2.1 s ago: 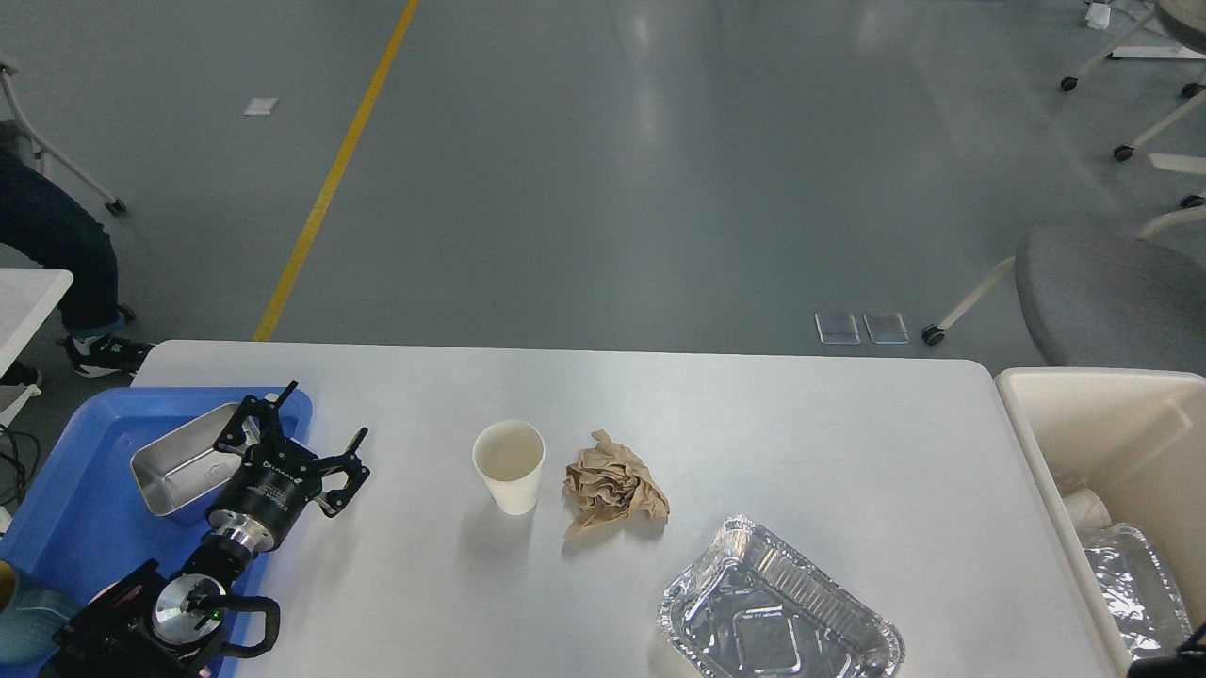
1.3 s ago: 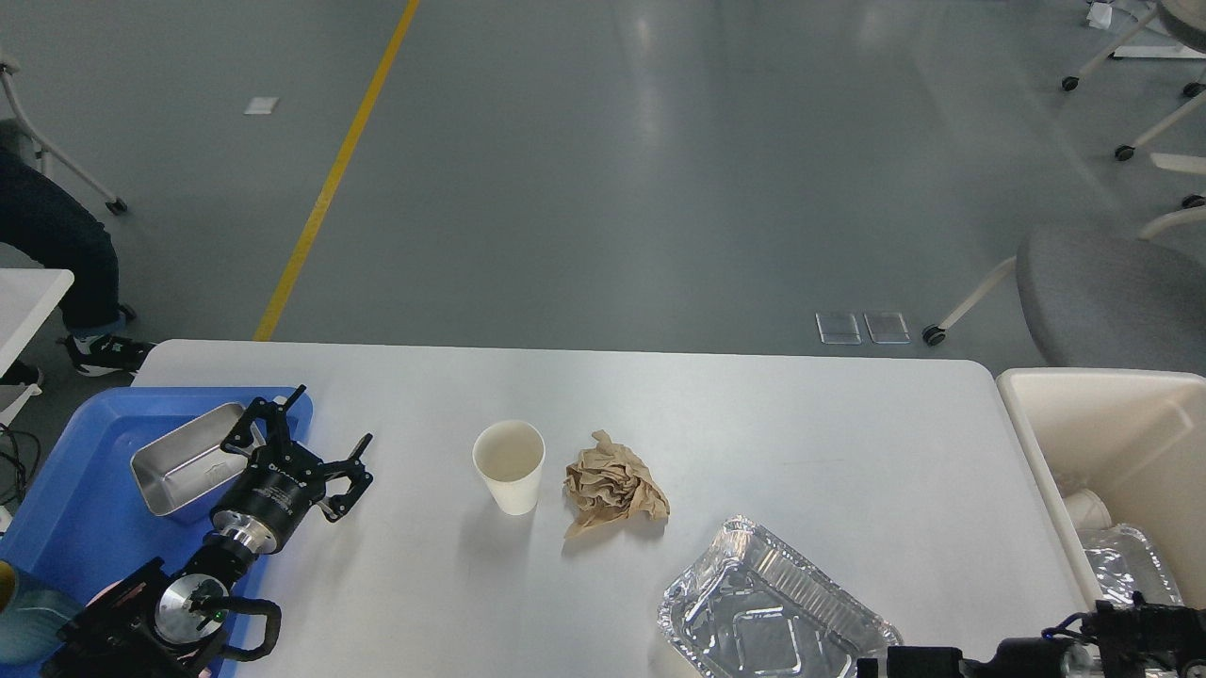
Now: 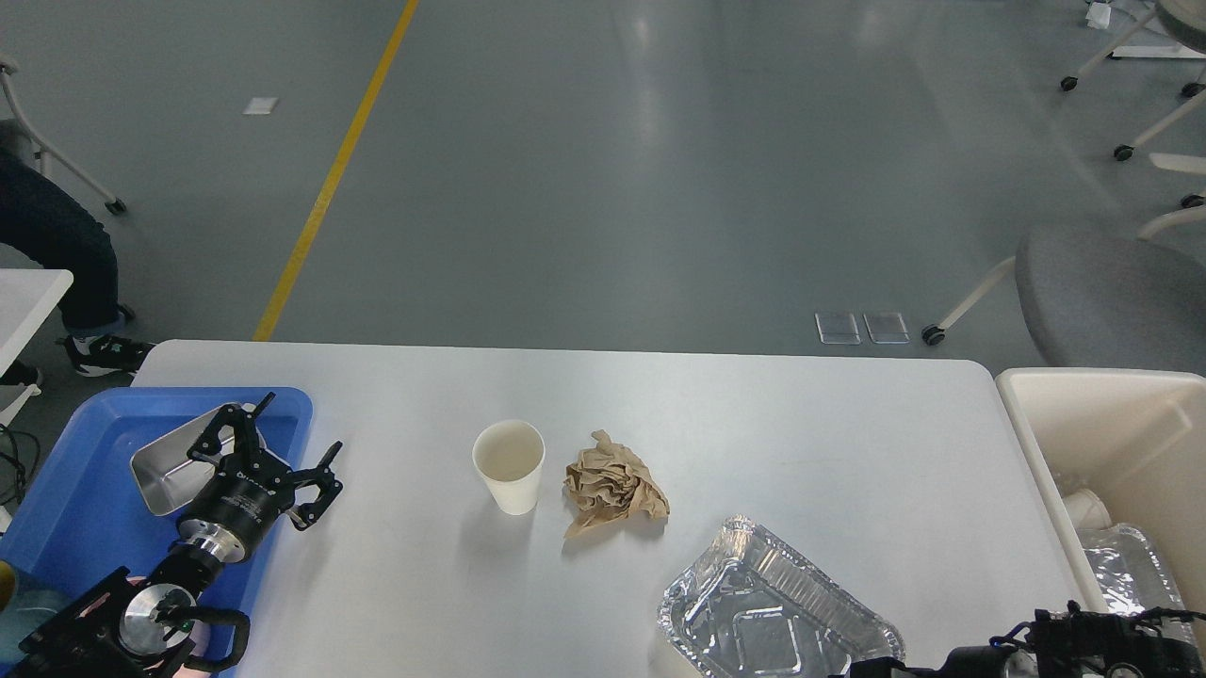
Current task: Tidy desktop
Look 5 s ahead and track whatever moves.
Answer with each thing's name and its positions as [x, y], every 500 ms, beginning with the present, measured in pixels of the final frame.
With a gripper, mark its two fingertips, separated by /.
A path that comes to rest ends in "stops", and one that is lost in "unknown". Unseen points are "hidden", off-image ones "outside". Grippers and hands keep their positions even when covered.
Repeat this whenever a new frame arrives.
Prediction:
aluminum foil tray: [778, 618] [758, 628] [759, 648] [756, 560] [733, 572] [750, 601] [741, 564] [715, 547] [705, 544] [704, 540] [697, 531]
robot's left gripper: [279, 397]/[339, 441] [279, 397]/[338, 442] [279, 397]/[338, 442] [275, 387]/[335, 431] [262, 376]/[321, 422] [265, 376]/[321, 424] [277, 382]/[330, 431] [272, 390]/[324, 439] [249, 364]/[299, 415] [260, 370]/[257, 429] [140, 383]/[94, 432]
robot's right gripper: outside outside outside [833, 530]/[833, 530] [800, 559]/[800, 559] [821, 584]/[821, 584] [814, 546]/[814, 546] [777, 540]/[777, 540] [780, 543]/[780, 543] [779, 539]/[779, 539] [771, 528]/[771, 528]

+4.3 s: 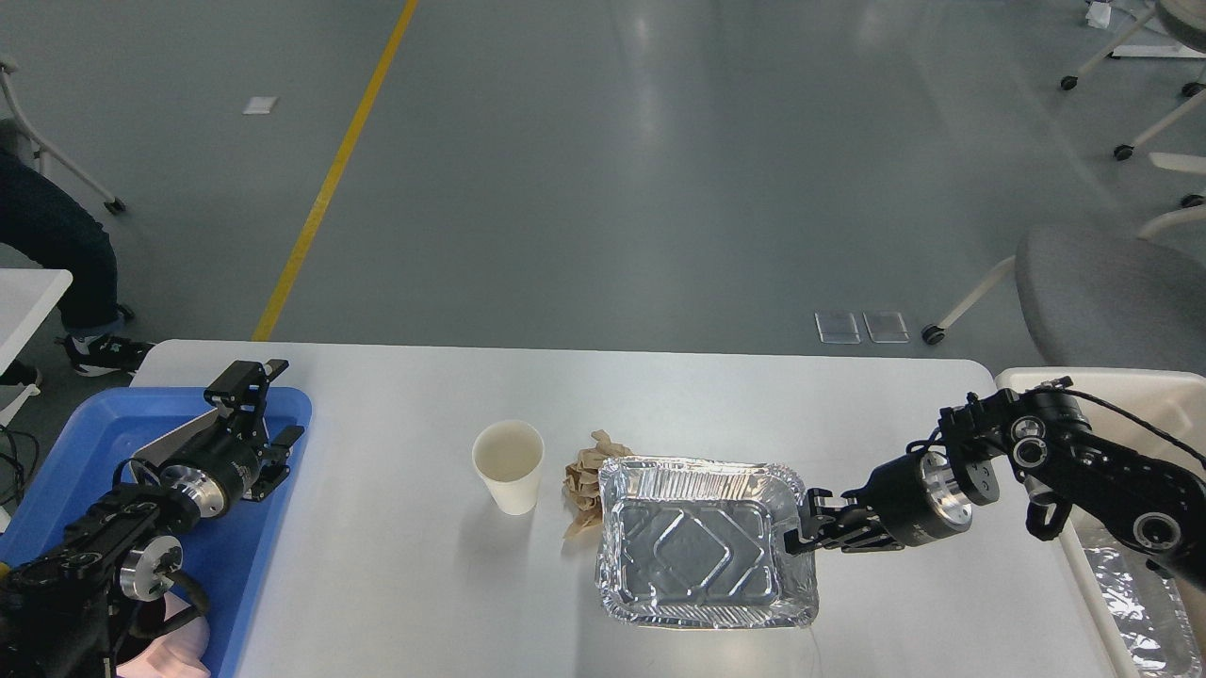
aluminum foil tray: [707, 542] [700, 534] [694, 523] [692, 519] [694, 520] [731, 504] [756, 498] [754, 502] [754, 506] [754, 513] [752, 519]
robot's left gripper: [281, 365]/[292, 424] [212, 382]/[179, 432] outside outside [153, 347]/[76, 380] [312, 381]/[243, 401] [427, 401]/[363, 416] [505, 445]/[441, 453] [502, 441]/[448, 448] [489, 463]/[488, 463] [474, 467]/[474, 467]
robot's right gripper: [780, 540]/[780, 540] [774, 533]/[774, 533] [767, 520]/[767, 520] [767, 515]/[767, 515] [769, 514]/[769, 514] [804, 495]/[804, 495] [832, 483]/[832, 483] [829, 491]/[829, 491] [825, 496]/[825, 496] stops

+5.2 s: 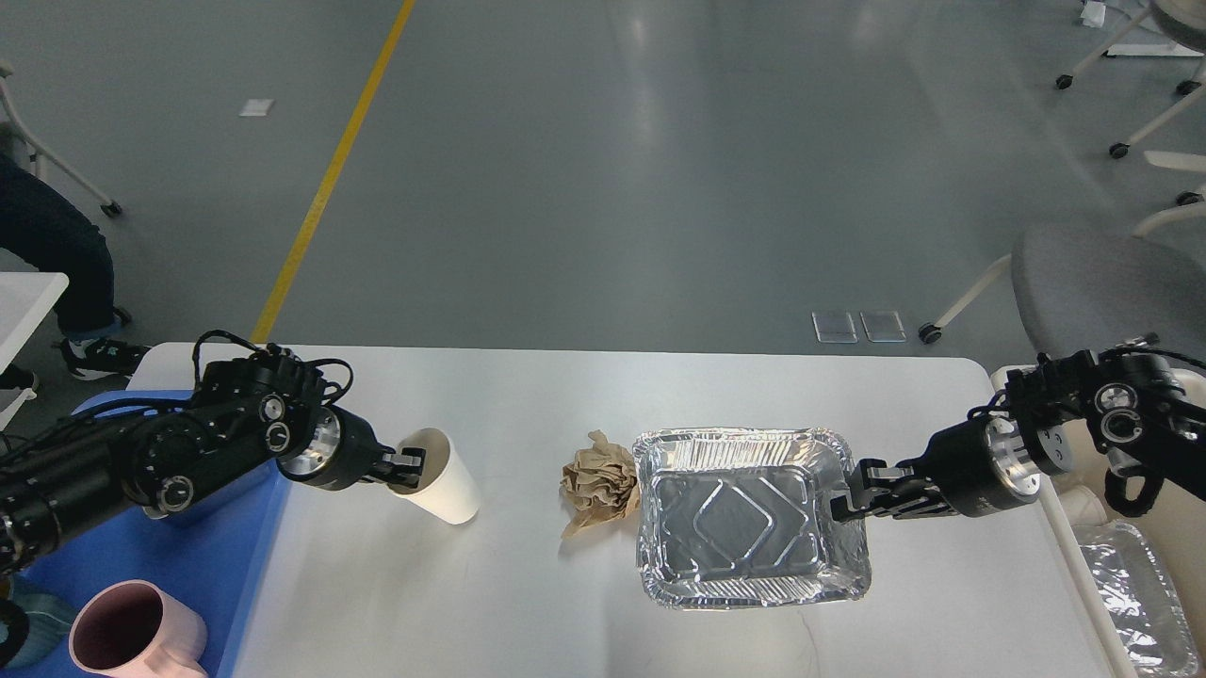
aluminum foil tray: [752, 518] [752, 511] [752, 503] [753, 497] [751, 480] [748, 477] [738, 489] [722, 517] [706, 545] [694, 519] [696, 513]
white paper cup: [433, 475] hidden hidden [600, 32] [761, 217] [758, 331] [766, 371] [764, 377] [761, 382] [799, 349] [787, 366]
robot's left gripper: [421, 478]/[421, 478] [203, 302]/[203, 302] outside [630, 38]/[630, 38] [727, 237]/[727, 237] [746, 321]/[746, 321] [731, 379]/[731, 379] [724, 394]/[724, 394] [736, 377]/[735, 376] [788, 333]/[787, 332] [760, 352]/[759, 351]
robot's right gripper: [826, 507]/[826, 507] [824, 503]/[824, 503] [826, 493]/[826, 493] [826, 483]/[826, 483] [823, 469]/[823, 469] [822, 470]/[822, 470] [814, 468]/[814, 468] [803, 521]/[804, 521] [779, 530]/[781, 530] [767, 497]/[769, 498] [772, 492]/[774, 492]

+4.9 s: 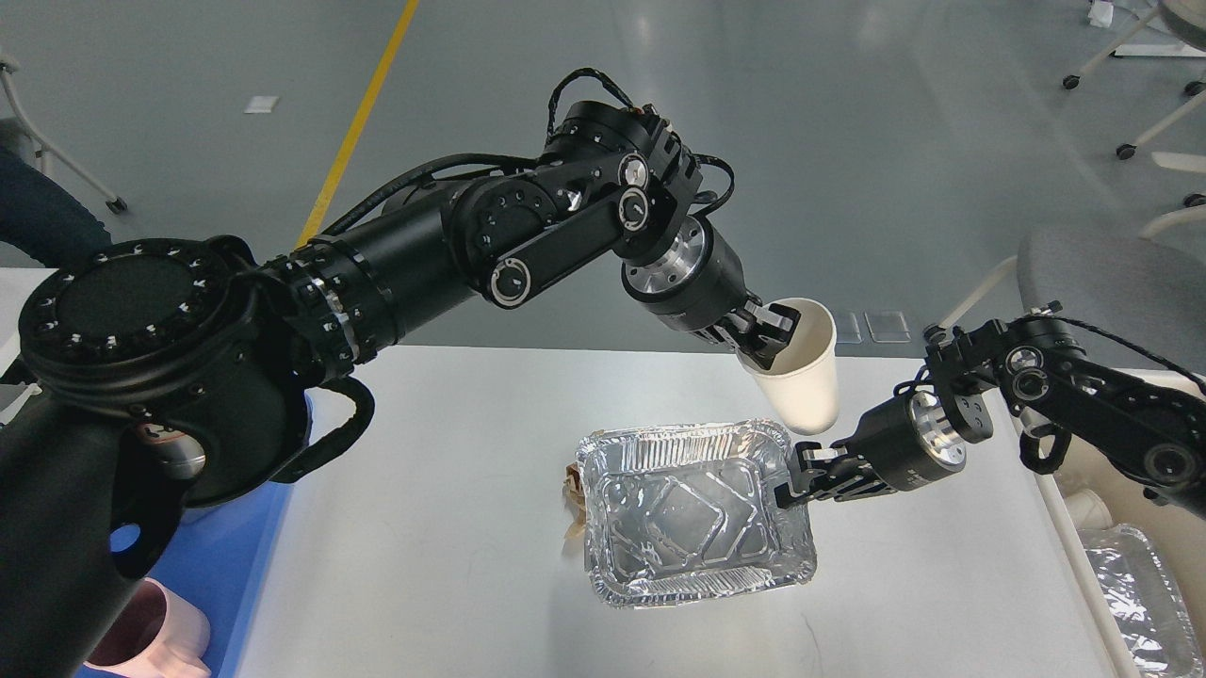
aluminum foil tray: [695, 514] [701, 503] [705, 486] [703, 484] [711, 486] [718, 494] [725, 500] [703, 482] [694, 475] stops
white paper cup: [793, 363] [753, 379] [745, 405] [726, 431] [736, 462] [744, 497] [754, 506] [735, 490] [735, 488] [748, 499] [745, 499]
robot's left gripper: [766, 352]/[765, 352] [731, 365]/[729, 364] [723, 390]/[721, 390] [703, 413]/[700, 412] [746, 415]/[680, 390] [807, 330]/[725, 323] [720, 251]/[645, 266] [634, 272]/[574, 307] [591, 315]/[538, 356] [583, 322]/[530, 363] [562, 288]/[517, 336]
robot's right gripper: [771, 494]/[772, 495] [776, 488]/[778, 489] [779, 471]/[781, 472] [777, 470]/[779, 470] [777, 471]/[779, 471] [794, 473]/[795, 473] [801, 484]/[803, 484] [784, 475]/[786, 476] [777, 477]/[777, 477] [780, 487]/[780, 487] [774, 487]/[774, 487]

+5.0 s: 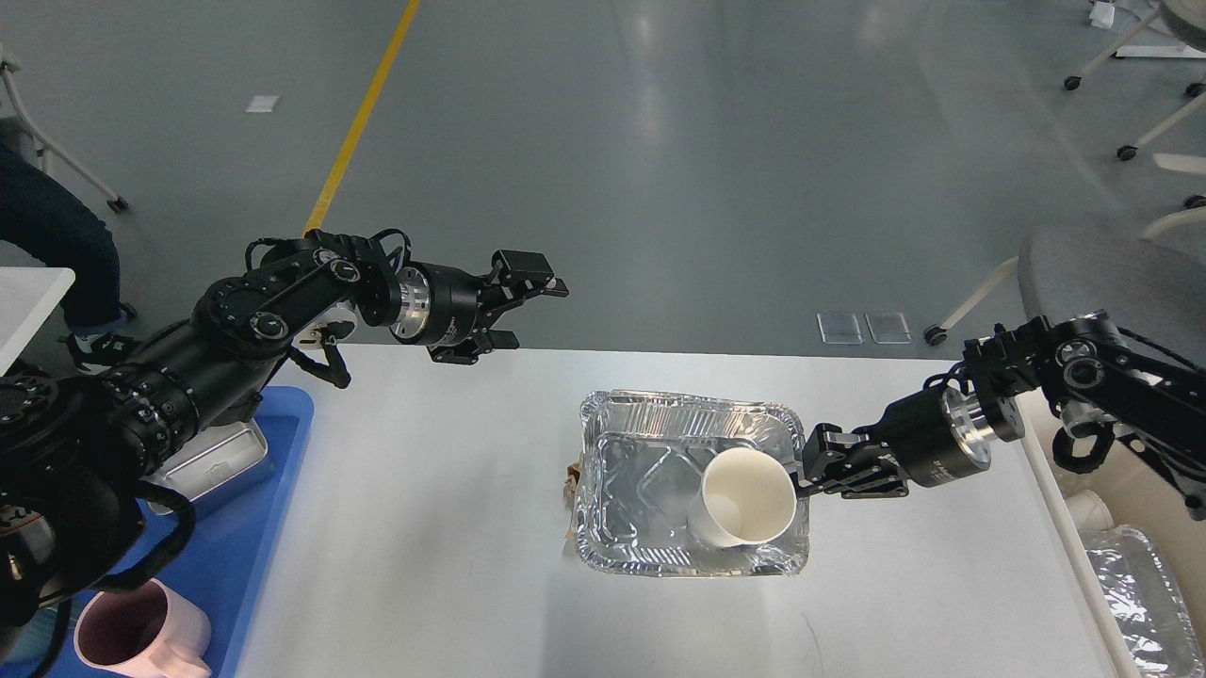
aluminum foil tray: [692, 484] [693, 479] [695, 475] [696, 468] [696, 467] [703, 464] [710, 466] [707, 472] [704, 479] stops
white paper cup: [744, 499] [754, 494] [762, 492] [774, 486] [778, 484] [786, 483] [793, 487] [789, 492] [786, 498] stops
robot's left gripper: [561, 292]/[514, 339] [441, 199]/[424, 260] [79, 272]/[47, 336] outside outside [393, 295]/[338, 319] [561, 359]/[507, 380] [602, 427]/[549, 446] [621, 457]/[568, 476] [602, 481]/[571, 490] [614, 501]/[589, 506]
robot's right gripper: [774, 486]/[774, 486] [777, 486]/[777, 486] [775, 480]/[775, 480] [778, 468]/[778, 468] [778, 469]/[778, 469] [784, 465]/[784, 465] [795, 473]/[795, 473] [797, 479]/[797, 479] [794, 485]/[794, 485] stops

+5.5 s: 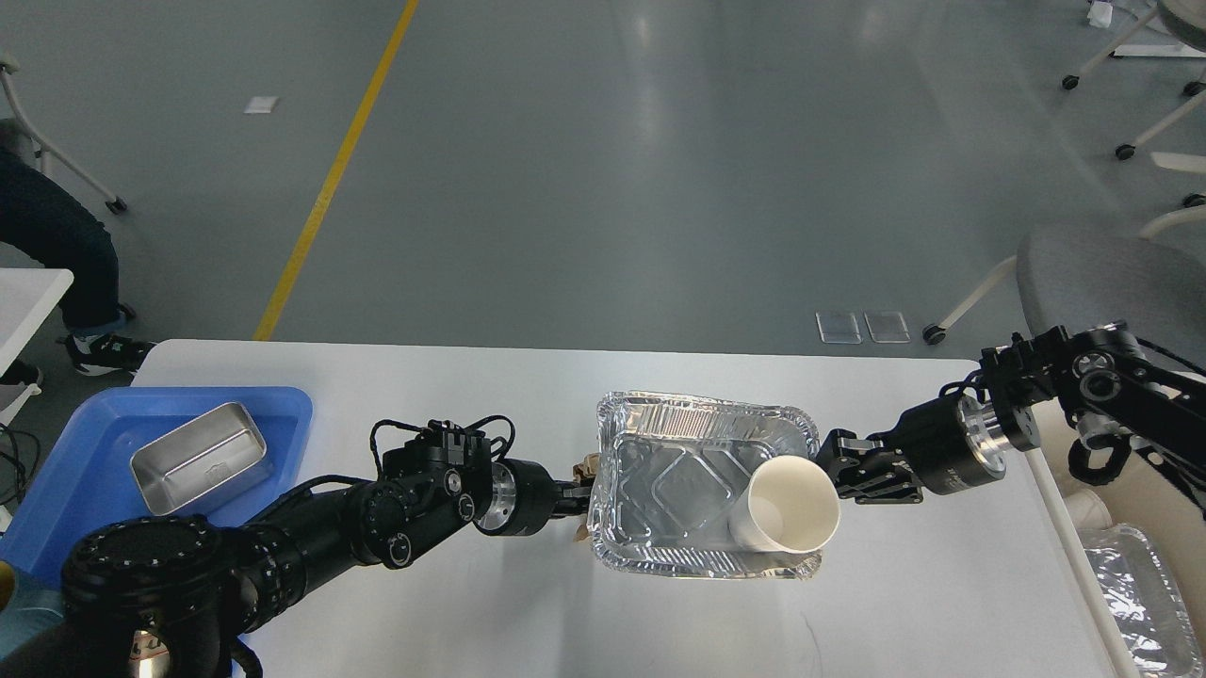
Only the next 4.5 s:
aluminum foil tray: [707, 486] [703, 486] [680, 501] [643, 504] [607, 495] [603, 484] [616, 480] [625, 482] [629, 489] [636, 498]
white paper cup: [786, 505] [783, 503] [761, 518] [725, 519] [689, 512] [697, 540] [708, 539] [714, 540] [720, 532] [725, 541]
crumpled brown paper: [620, 490] [529, 444] [396, 291] [399, 192] [487, 131] [581, 144] [676, 194] [711, 406] [693, 454] [700, 463]
robot's left gripper: [604, 499]/[604, 499] [532, 463]/[532, 463] [369, 297]/[369, 297] [328, 138]/[327, 139] [447, 91]/[445, 92] [569, 119]/[567, 120] [681, 179]/[677, 180] [743, 245]/[737, 245] [739, 251]/[682, 253] [706, 159]/[649, 198]
robot's right gripper: [788, 490]/[788, 490] [787, 489]/[787, 489] [773, 498]/[773, 498] [708, 506]/[708, 506] [684, 491]/[684, 491] [689, 484]/[689, 484] [702, 482]/[702, 482] [712, 488]/[712, 488] [713, 488]/[713, 488] [719, 495]/[719, 495]

